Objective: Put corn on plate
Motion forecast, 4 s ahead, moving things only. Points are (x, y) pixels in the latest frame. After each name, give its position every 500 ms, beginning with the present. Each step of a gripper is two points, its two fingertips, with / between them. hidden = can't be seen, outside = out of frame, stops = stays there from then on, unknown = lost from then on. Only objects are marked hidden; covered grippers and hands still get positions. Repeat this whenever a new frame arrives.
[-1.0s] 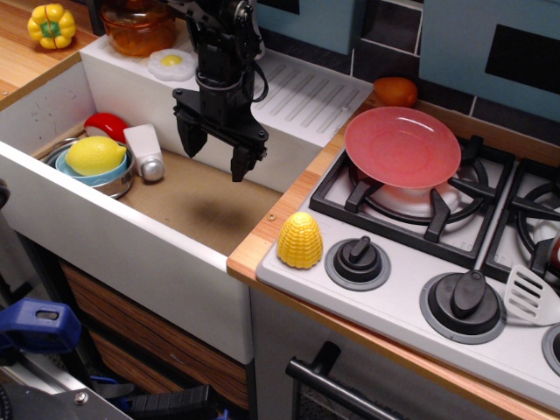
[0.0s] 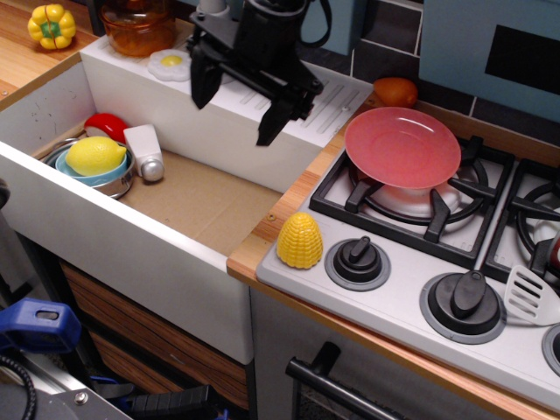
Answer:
yellow toy corn: (300, 241) (300, 241) (300, 241) (299, 240) (291, 237) (299, 207) (361, 129) (381, 135) (393, 139)
black robot gripper: (200, 108)/(262, 145) (206, 161)/(276, 200) (245, 205)/(314, 243) (265, 225)/(329, 259) (263, 236)/(310, 260) (274, 204)/(319, 228) (338, 124)/(381, 149) (350, 124)/(401, 153) (358, 123)/(413, 155)

